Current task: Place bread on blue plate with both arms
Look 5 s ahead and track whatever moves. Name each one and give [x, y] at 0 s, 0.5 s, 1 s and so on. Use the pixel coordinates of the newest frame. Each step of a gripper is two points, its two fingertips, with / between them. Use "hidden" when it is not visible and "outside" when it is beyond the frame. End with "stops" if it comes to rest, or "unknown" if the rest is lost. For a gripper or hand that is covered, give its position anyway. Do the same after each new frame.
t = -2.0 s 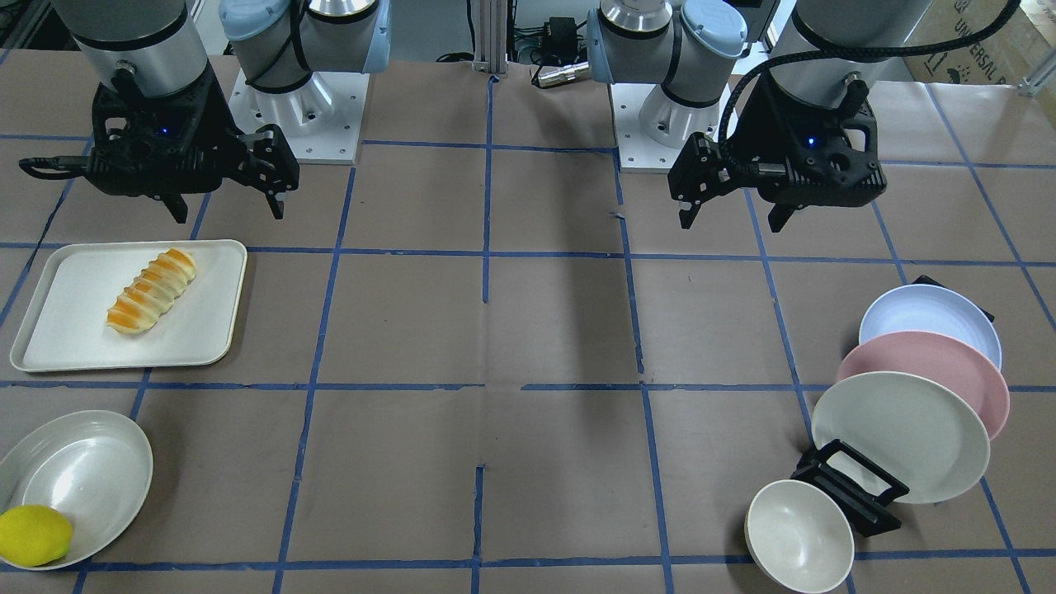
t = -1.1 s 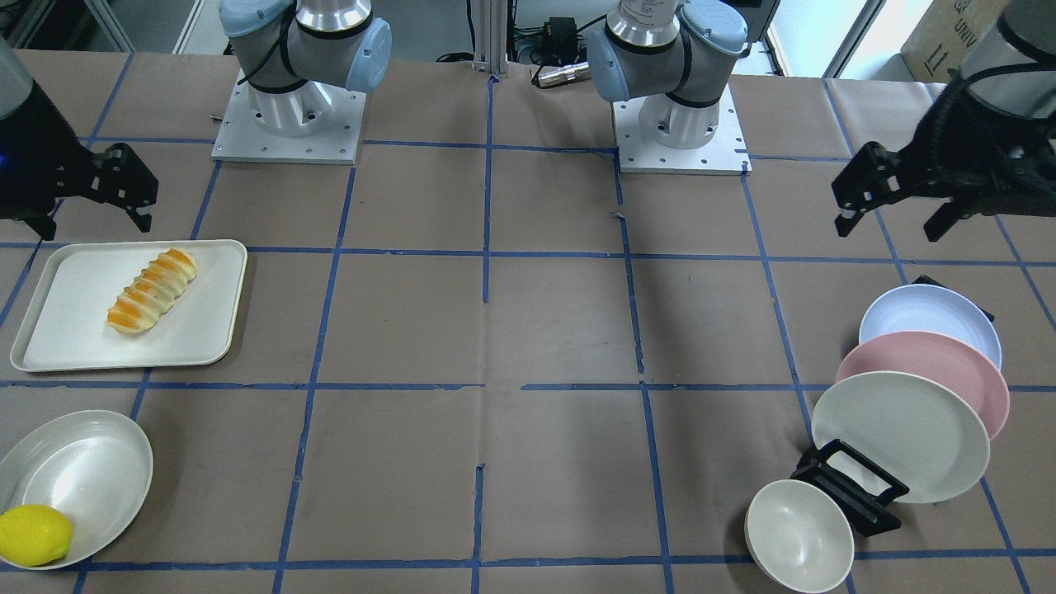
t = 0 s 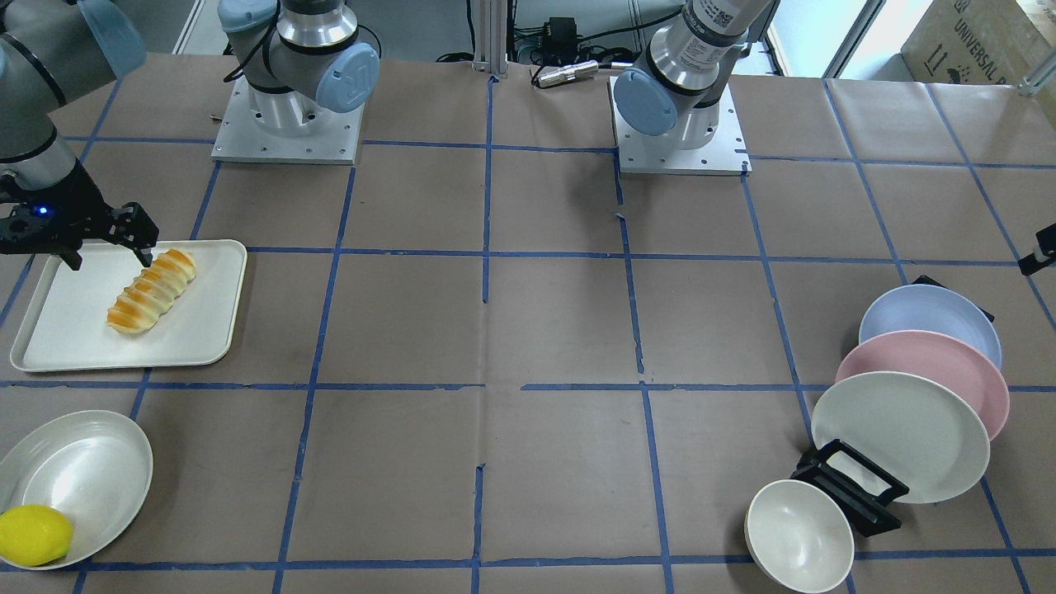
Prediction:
striped bread roll: [152, 290] [152, 290] [152, 290] [149, 290] [141, 289] [133, 287] [102, 234] [67, 174] [46, 129] [79, 146] [113, 163]
blue plate: [931, 335] [931, 335] [931, 335] [932, 334] [938, 332] [943, 330] [955, 286] [968, 235] [948, 202] [788, 238] [628, 274]
robot's left gripper: outside/[1026, 270] outside/[1021, 321] [1034, 365]/[985, 349] [1005, 368]/[971, 356] [989, 364]/[984, 362] [1008, 355]/[1004, 354] [1037, 318]/[1033, 317] outside outside [907, 255]/[902, 253] [702, 296]/[698, 294]
robot's right gripper: [146, 264]/[80, 266] [157, 285]/[98, 286] [174, 286]/[120, 288] [173, 287]/[134, 288] [157, 289]/[149, 289] [142, 286]/[136, 286] [120, 253]/[113, 253] [93, 190]/[85, 190] [40, 115]/[31, 115] [56, 118]/[47, 118] [116, 152]/[107, 152]

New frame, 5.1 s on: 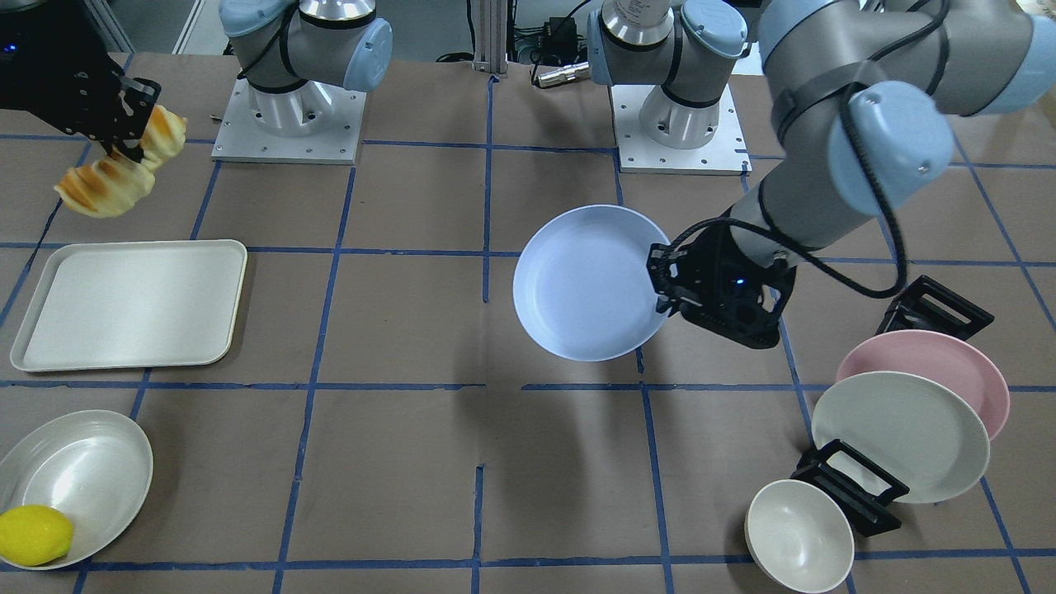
striped bread roll: [120, 167] [206, 212] [274, 252] [311, 285] [352, 317] [405, 348] [443, 374] [455, 391] [468, 408] [488, 404] [494, 400]
blue plate: [591, 282] [525, 335] [482, 373] [473, 386] [467, 396] stops
robot's left gripper: [667, 307]/[663, 306] [575, 359]/[571, 357] [538, 397]/[535, 396] [551, 409]/[523, 400] [665, 356]/[596, 338] [740, 226]/[661, 213] [752, 213]/[670, 201] stops
robot's right gripper: [136, 162]/[127, 161] [224, 204]/[215, 204] [287, 247]/[278, 248] [309, 287]/[301, 286] [364, 302]/[356, 302] [422, 333]/[415, 334] [447, 353]/[441, 355] [462, 374]/[456, 375] [473, 389]/[467, 391] [488, 383]/[452, 394] [496, 375]/[438, 391]

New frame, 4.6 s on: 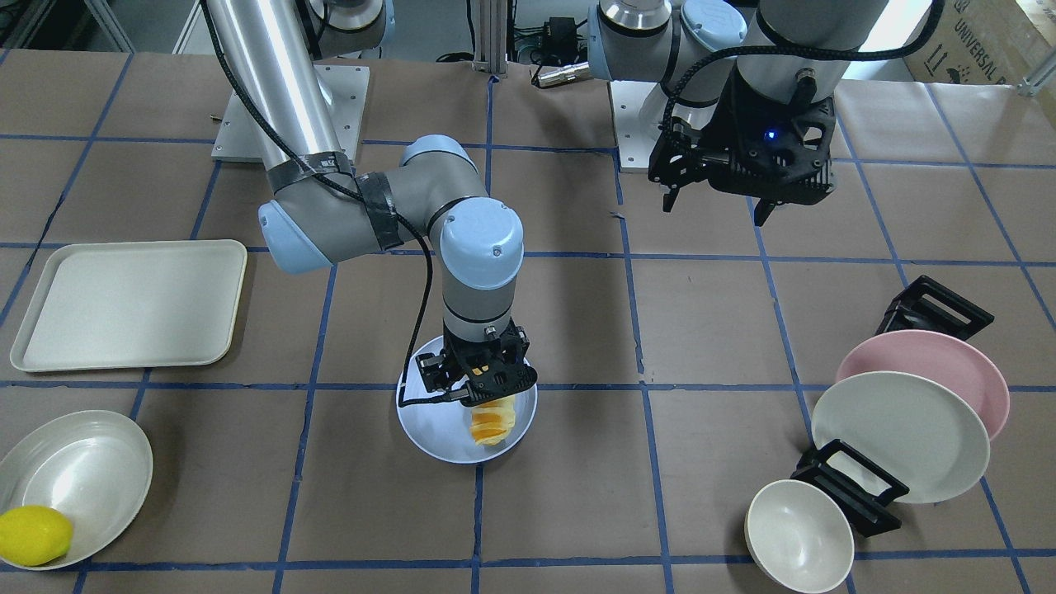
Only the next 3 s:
robot's right gripper: [490, 382]/[450, 394] [496, 375]/[437, 391] [465, 364]/[400, 378] [387, 335]/[308, 343] [314, 244]/[227, 245] [307, 190]/[218, 191] [296, 186]/[206, 185]

